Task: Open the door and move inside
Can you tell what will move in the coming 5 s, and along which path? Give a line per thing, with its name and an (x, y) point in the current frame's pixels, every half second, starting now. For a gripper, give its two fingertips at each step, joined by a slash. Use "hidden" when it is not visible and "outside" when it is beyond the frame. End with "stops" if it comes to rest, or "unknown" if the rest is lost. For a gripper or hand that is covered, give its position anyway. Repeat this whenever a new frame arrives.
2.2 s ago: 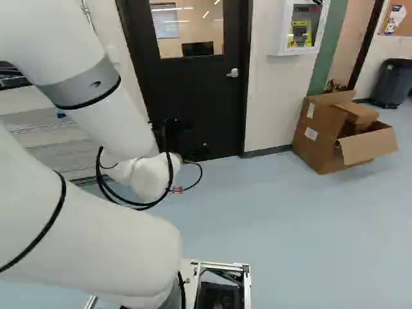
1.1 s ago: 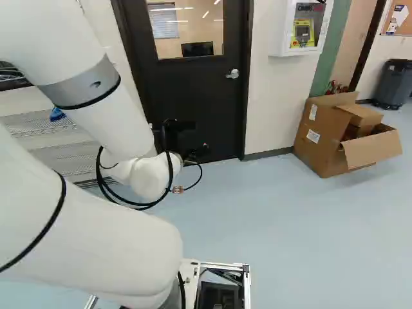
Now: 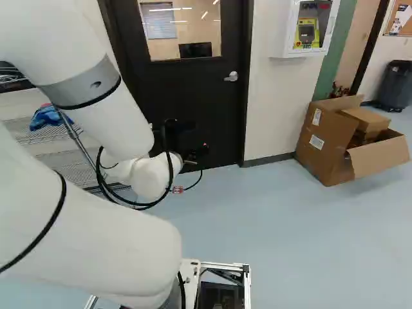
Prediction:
dark door with window and lever handle: (185, 80) (181, 82) (177, 83) (171, 85) (167, 87) (173, 89) (172, 91) (172, 93) (169, 95) (165, 98) (164, 98)

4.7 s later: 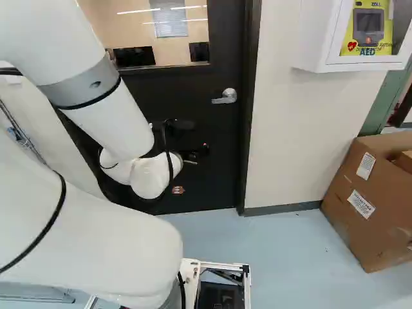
black robot gripper: (206, 149)/(209, 150) (207, 145)/(210, 146) (207, 133)/(210, 134) (208, 123)/(211, 124) (209, 113)/(212, 114) (210, 104)/(213, 105) (212, 96)/(215, 98) (214, 92)/(217, 93) (215, 95)/(218, 96) (214, 102)/(217, 103) (214, 109)/(217, 110)

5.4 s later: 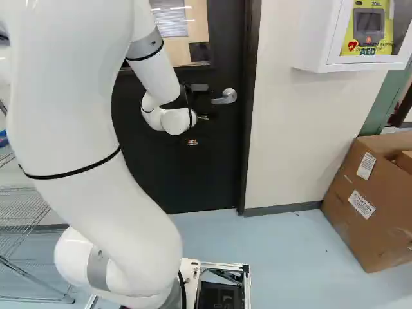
black robot gripper: (214, 115)/(218, 116) (216, 113)/(219, 114) (217, 110)/(220, 111) (219, 102)/(222, 103) (221, 95)/(225, 96) (224, 94)/(227, 95) (224, 99)/(227, 101) (225, 106)/(228, 107) (224, 114)/(227, 115) (226, 115)/(229, 117) (227, 116)/(230, 117)

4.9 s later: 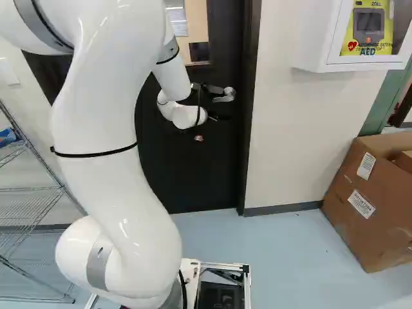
dark door with window and lever handle: (164, 97) (162, 96) (161, 95) (160, 94) (158, 93) (156, 92) stops
black robot gripper: (227, 117)/(230, 118) (224, 114)/(228, 115) (222, 111)/(225, 112) (217, 109)/(220, 110) (209, 108)/(212, 109) (205, 107)/(209, 108) (204, 107)/(208, 108) (204, 108)/(207, 109) (203, 110)/(206, 111) (202, 112)/(206, 113) (202, 113)/(205, 115)

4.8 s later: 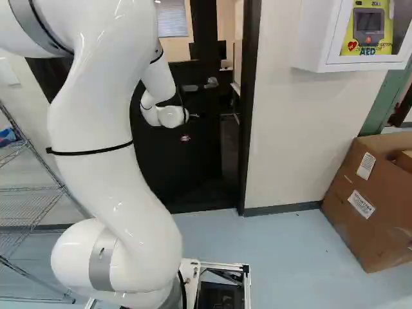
dark door with window and lever handle: (153, 91) (153, 91) (153, 91) (153, 91) (153, 91) (156, 91) (159, 91) (166, 92) (180, 92) (185, 93) (184, 95)
black robot gripper: (202, 113)/(205, 114) (202, 114)/(205, 116) (203, 117)/(207, 118) (207, 121)/(210, 123) (210, 127)/(214, 128) stops

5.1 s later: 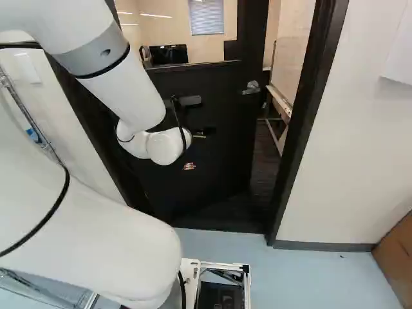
dark door with window and lever handle: (183, 95) (176, 98) (169, 102) (167, 102) (167, 102) (167, 102) (167, 102) (164, 102) (160, 101) (156, 101) (151, 100)
black robot gripper: (212, 129)/(215, 130) (212, 129)/(215, 130) (212, 129)/(215, 130) (213, 129)/(216, 130) (216, 130)/(219, 131) (217, 129)/(220, 131) (214, 128)/(218, 129) (210, 126)/(213, 127) (206, 123)/(209, 124) (202, 120)/(205, 122) (196, 117)/(200, 118)

